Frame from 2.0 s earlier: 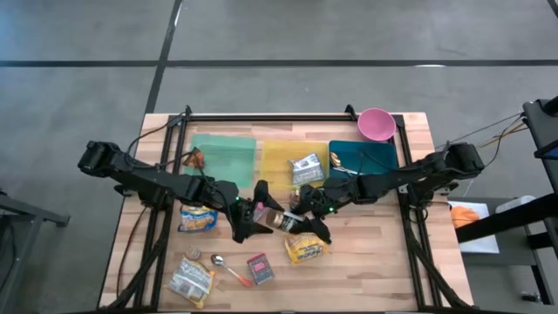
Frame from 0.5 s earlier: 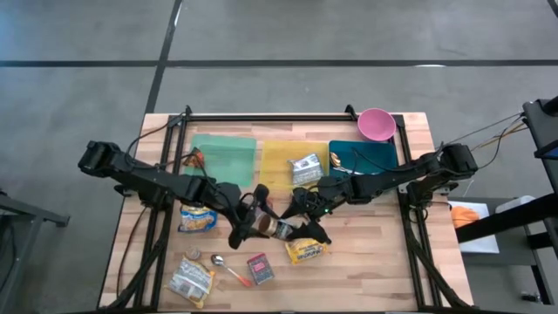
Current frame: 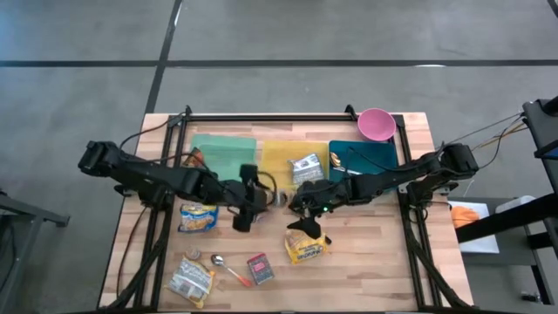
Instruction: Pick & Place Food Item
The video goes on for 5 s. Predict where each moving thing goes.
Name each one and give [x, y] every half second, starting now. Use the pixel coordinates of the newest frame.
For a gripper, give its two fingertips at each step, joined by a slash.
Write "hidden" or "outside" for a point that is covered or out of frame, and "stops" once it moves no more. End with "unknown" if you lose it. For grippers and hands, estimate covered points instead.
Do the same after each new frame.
spice bottle with brown lid: [271, 199] hidden hidden hidden [211, 149] [211, 149] [212, 149] [212, 149] [212, 149] hidden hidden
robot's left gripper: [270, 188]/[268, 207] [233, 146]/[242, 159] [213, 142]/[224, 152] [207, 137]/[220, 145] [207, 142]/[219, 149] [204, 143]/[219, 150] [205, 142]/[220, 150] [205, 141]/[220, 150] [205, 138]/[220, 147] [209, 137]/[221, 149] [221, 151]/[230, 164]

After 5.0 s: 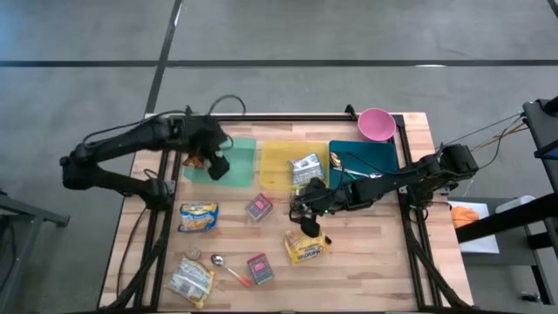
dark-handled utensil: [316, 232] [316, 232] [316, 232] [316, 232] [316, 232] [316, 231] [319, 225] [323, 217] hidden hidden [359, 176]
robot's left gripper: [221, 151]/[230, 164] [230, 184]/[233, 191] [251, 174]/[254, 181] stops
robot's right gripper: [291, 220]/[295, 201] [295, 219]/[302, 202] [306, 211]/[318, 196] [311, 216]/[320, 205] [307, 221]/[312, 212] [307, 220]/[310, 214] [308, 216]/[308, 216] [310, 209]/[310, 209] [323, 191]/[323, 191] [351, 172]/[351, 172] [357, 164]/[357, 164]

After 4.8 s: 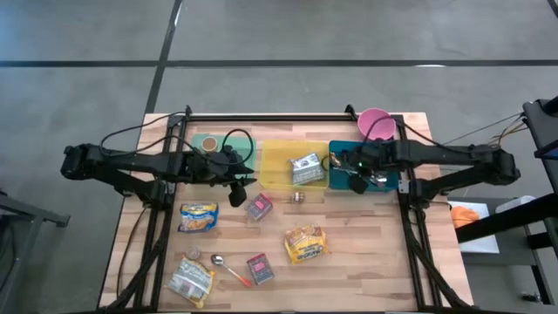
dark-handled utensil: [364, 177] [351, 174] [351, 175] [351, 175] [350, 175] [350, 176] [350, 176] [350, 176] [350, 176] [350, 176] hidden
robot's right gripper: [357, 168]/[357, 167] [353, 164]/[353, 164] [347, 169]/[347, 169] [348, 172]/[348, 172] [349, 173]/[349, 173] [347, 174]/[350, 171] [345, 176]/[353, 168] [343, 168]/[352, 160] [324, 199]/[325, 184] [307, 207]/[307, 192] [301, 209]/[300, 195]

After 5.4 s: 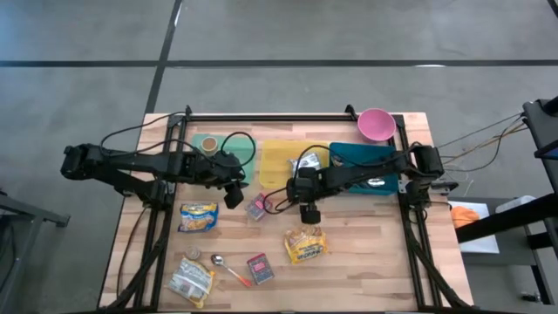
robot's right gripper: [300, 206]/[299, 192] [300, 206]/[299, 193] [300, 205]/[300, 195] [300, 208]/[299, 198] [299, 209]/[299, 199] [296, 213]/[296, 198] [293, 215]/[293, 197] [292, 215]/[292, 199] [291, 210]/[291, 203] [292, 211]/[292, 205] [293, 215]/[293, 206]

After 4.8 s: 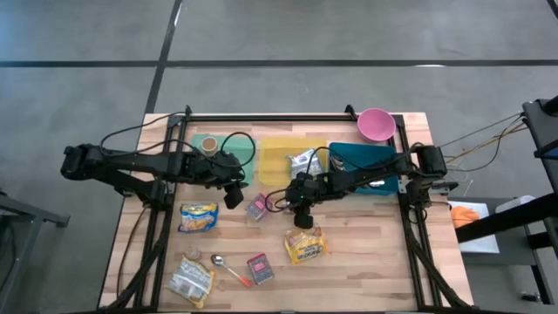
small glass jar: hidden hidden hidden hidden hidden hidden [289, 218] [278, 226] [274, 231] stops
robot's left gripper: [245, 177]/[248, 184] [245, 177]/[248, 184] [245, 177]/[248, 184] [245, 177]/[248, 185] [244, 177]/[248, 185] [251, 174]/[254, 181] [265, 184]/[265, 194] [266, 215]/[260, 232] [267, 228]/[257, 247] [279, 229]/[268, 248] [278, 226]/[267, 245]
robot's right gripper: [292, 212]/[293, 205] [292, 220]/[292, 204] [292, 218]/[292, 205] [292, 221]/[292, 211] [294, 220]/[294, 210] [292, 221]/[293, 211] [288, 229]/[289, 220] [277, 235]/[277, 225] [272, 238]/[271, 228] [272, 241]/[271, 231] [273, 242]/[272, 233]

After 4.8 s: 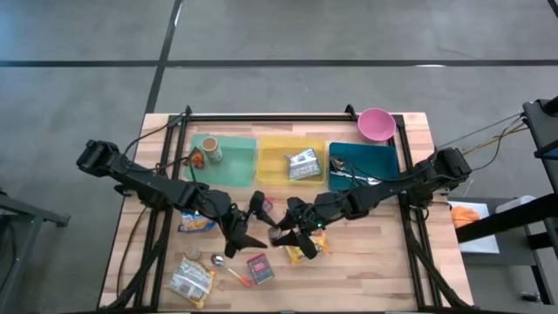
small glass jar: [275, 234] [276, 235] [276, 239] [277, 241] [276, 242] [276, 244] [275, 247] [269, 241] [266, 237] hidden hidden
robot's left gripper: [279, 227]/[268, 246] [277, 225]/[266, 244] [280, 232]/[267, 249] [282, 235]/[266, 252] [283, 237]/[267, 253] [281, 245]/[269, 256] [278, 248]/[268, 256] [276, 245]/[266, 254] [263, 208]/[258, 219] [230, 154]/[234, 163] [217, 156]/[222, 164]
robot's right gripper: [273, 242]/[271, 232] [275, 245]/[273, 236] [276, 248]/[274, 239] [277, 250]/[275, 241] [276, 251]/[274, 242] [274, 256]/[271, 247] [274, 256]/[271, 247] [275, 257]/[270, 243] [277, 252]/[275, 236] [299, 242]/[292, 224] [330, 229]/[320, 211]

